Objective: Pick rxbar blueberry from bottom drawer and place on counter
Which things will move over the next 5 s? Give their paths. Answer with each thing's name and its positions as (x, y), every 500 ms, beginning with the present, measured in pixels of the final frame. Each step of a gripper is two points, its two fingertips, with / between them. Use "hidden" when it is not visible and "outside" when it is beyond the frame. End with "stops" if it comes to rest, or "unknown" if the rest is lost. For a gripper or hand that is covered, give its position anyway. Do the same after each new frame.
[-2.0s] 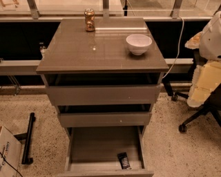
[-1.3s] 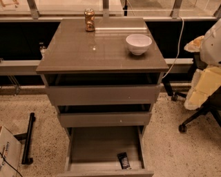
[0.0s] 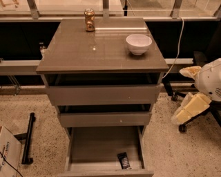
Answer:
robot gripper: (180, 72)/(174, 122) (175, 82)/(170, 128) (169, 92)/(166, 134) (164, 102)/(162, 139) (160, 106)/(159, 141) (155, 109)/(154, 143) (147, 113)/(147, 145) (142, 116)/(140, 148) (135, 120)/(132, 149) (135, 120)/(131, 150) (132, 122)/(128, 153)

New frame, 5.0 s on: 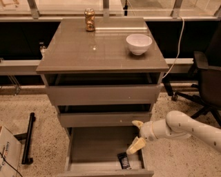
robot gripper: (132, 122)/(128, 153) (131, 125)/(126, 155) (131, 128)/(125, 157) (131, 130)/(124, 158) (131, 133)/(123, 158) (130, 134)/(121, 160) (128, 136)/(119, 161) (127, 136)/(117, 161) (127, 137)/(117, 160) (129, 139)/(117, 162) (132, 142)/(118, 163)

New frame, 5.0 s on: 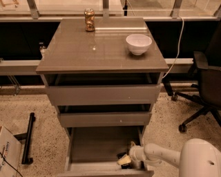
dark blue RXBAR snack bar: (124, 161) (124, 161) (124, 161) (125, 161) (125, 161) (125, 161) (125, 162) (119, 155) (117, 150) (116, 145) (116, 143)
robot gripper: (132, 142)/(118, 163) (132, 144)/(118, 164) (133, 147)/(118, 165) (131, 149)/(119, 163) (129, 150)/(120, 161) (127, 152)/(121, 159) (125, 154)/(121, 158) (118, 146)/(116, 150) (116, 140)/(115, 144) (115, 135)/(115, 139) (113, 132)/(114, 137)

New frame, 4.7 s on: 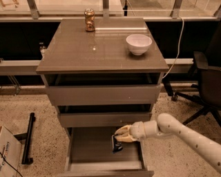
dark blue RXBAR snack bar: (117, 143) (116, 142) (112, 138) (108, 130) (103, 116) (106, 92) (108, 77) (108, 67) (103, 59) (98, 55) (96, 53)
robot gripper: (115, 133)/(115, 138) (113, 132)/(114, 137) (108, 128)/(111, 133) (103, 122)/(107, 127) (100, 108)/(104, 113) (102, 83)/(106, 88) (105, 66)/(108, 72) (105, 57)/(108, 62) (99, 48)/(102, 53) (93, 44)/(97, 49) (91, 43)/(94, 48)

